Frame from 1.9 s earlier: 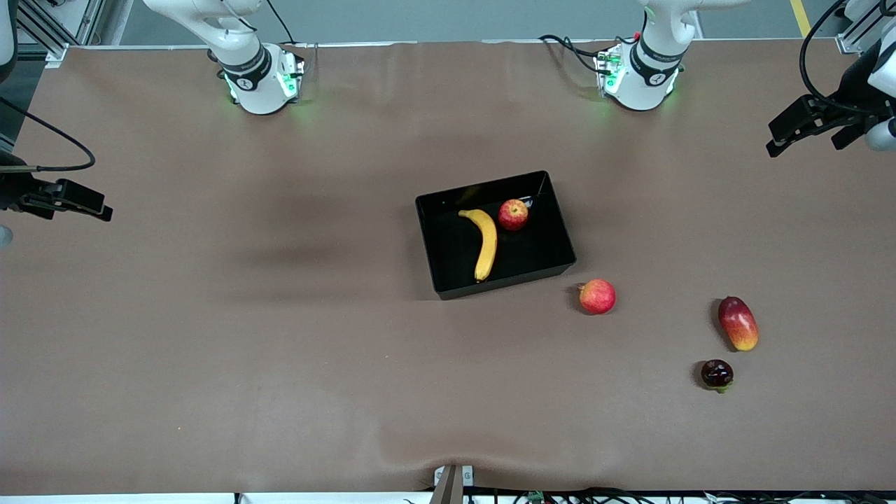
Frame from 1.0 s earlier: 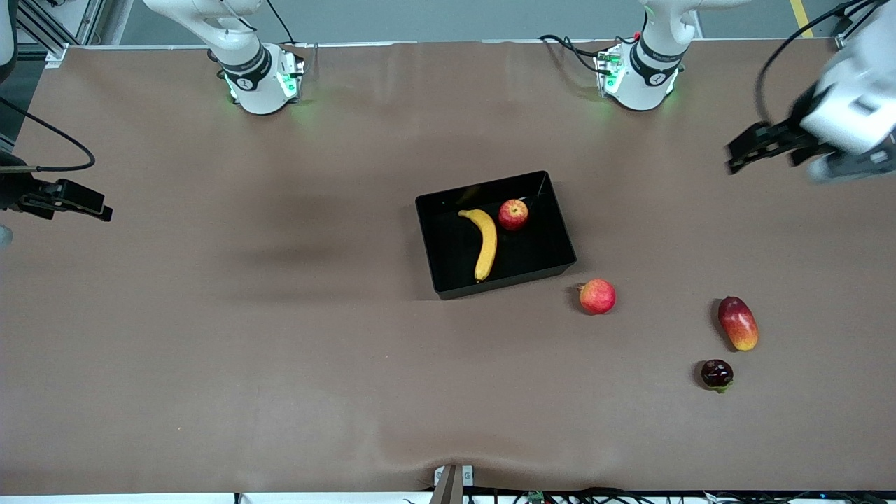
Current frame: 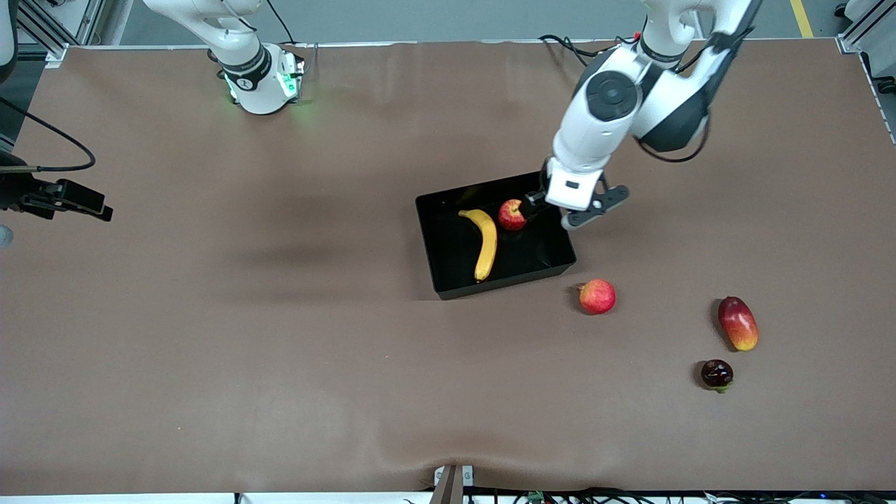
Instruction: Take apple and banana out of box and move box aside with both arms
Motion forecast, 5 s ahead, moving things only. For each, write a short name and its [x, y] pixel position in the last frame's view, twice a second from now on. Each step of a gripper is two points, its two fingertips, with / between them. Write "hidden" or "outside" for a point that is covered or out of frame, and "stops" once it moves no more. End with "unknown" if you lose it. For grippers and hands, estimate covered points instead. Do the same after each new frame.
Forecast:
red apple: [514, 214] hidden hidden [526, 237] [598, 260] [654, 274] [685, 279] [691, 281] [696, 283] stops
robot's left gripper: [529, 218]/[564, 199] [507, 224]/[536, 204] [499, 227]/[527, 208] [504, 239]/[527, 222] [587, 275]/[615, 255] [671, 287]/[697, 268] [685, 292]/[709, 276] [678, 300]/[709, 280] [624, 288]/[659, 269] [513, 259]/[547, 239] [476, 255]/[506, 235]
robot's right gripper: [56, 214]/[109, 215] [56, 214]/[109, 215] [56, 214]/[109, 215] [56, 214]/[108, 215] [55, 214]/[108, 215] [55, 214]/[108, 216] [31, 220]/[84, 225] [15, 243]/[66, 251] [18, 281]/[70, 288] [58, 312]/[108, 316] [83, 318]/[130, 324]

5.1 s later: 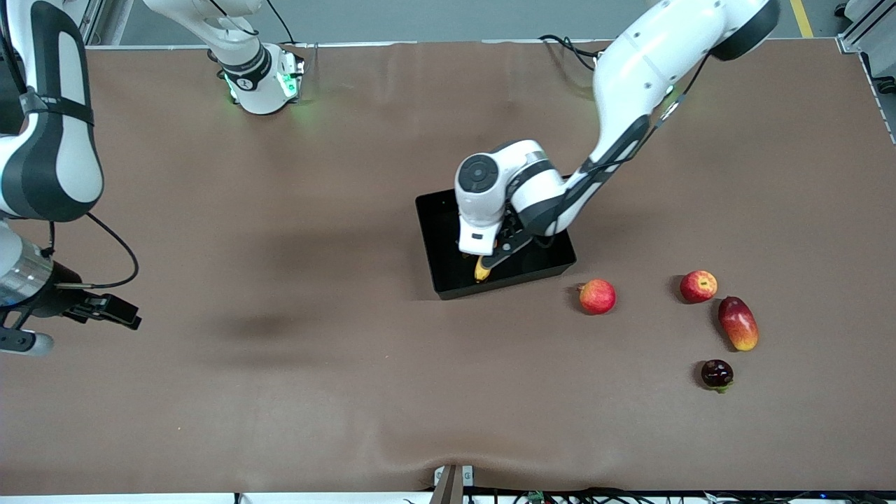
yellow banana: [483, 242] [477, 247] [528, 250] [587, 252] [643, 254] [649, 272] [649, 291] stops
black box: [496, 234] [496, 234] [496, 237] [497, 240] [498, 244] [498, 244] [498, 244] [498, 244] [490, 242] [444, 256] [370, 308]
robot's left gripper: [472, 255]/[501, 235] [464, 256]/[485, 240] [469, 259]/[481, 250] [516, 251]/[530, 241] [646, 255]/[663, 247] [659, 271]/[676, 269] [646, 294]/[662, 294] [645, 307]/[678, 308] [703, 308]/[753, 303] [757, 264]/[817, 250] [774, 213]/[839, 199]
robot's right gripper: [87, 318]/[134, 325] [125, 333]/[169, 340] [163, 334]/[205, 343] [243, 311]/[287, 305] [325, 298]/[367, 279] [390, 294]/[426, 271] [412, 288]/[446, 266] [416, 283]/[442, 267] [427, 280]/[429, 279] [372, 285]/[374, 285] [289, 324]/[291, 323]

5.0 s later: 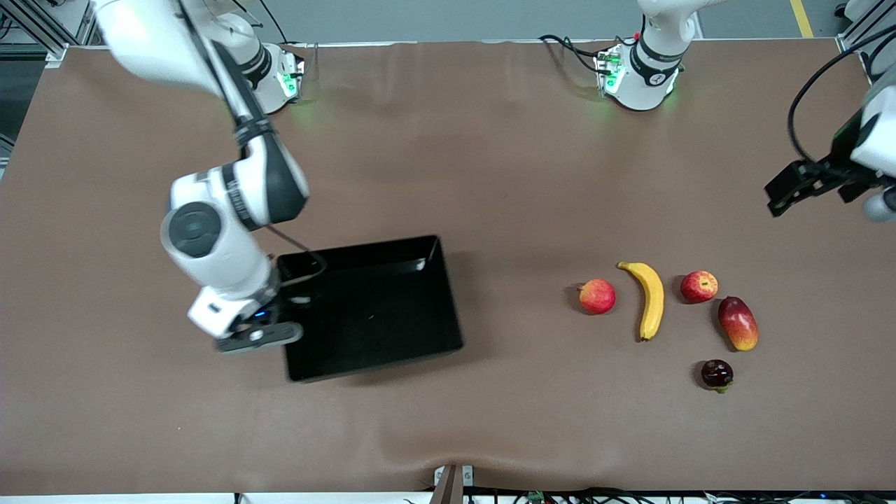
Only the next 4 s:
black box: [370, 308] [267, 330] [216, 312] [202, 301] stops
robot's left gripper: [774, 213]/[839, 199] [808, 177]/[874, 167] [802, 155]/[867, 146] stops
robot's right gripper: [289, 324]/[291, 323] [194, 336]/[196, 335] [153, 313]/[155, 313] [131, 299]/[133, 299] [115, 301]/[141, 301] [116, 273]/[160, 274] [92, 218]/[141, 217] [91, 181]/[144, 180] [84, 174]/[138, 174]

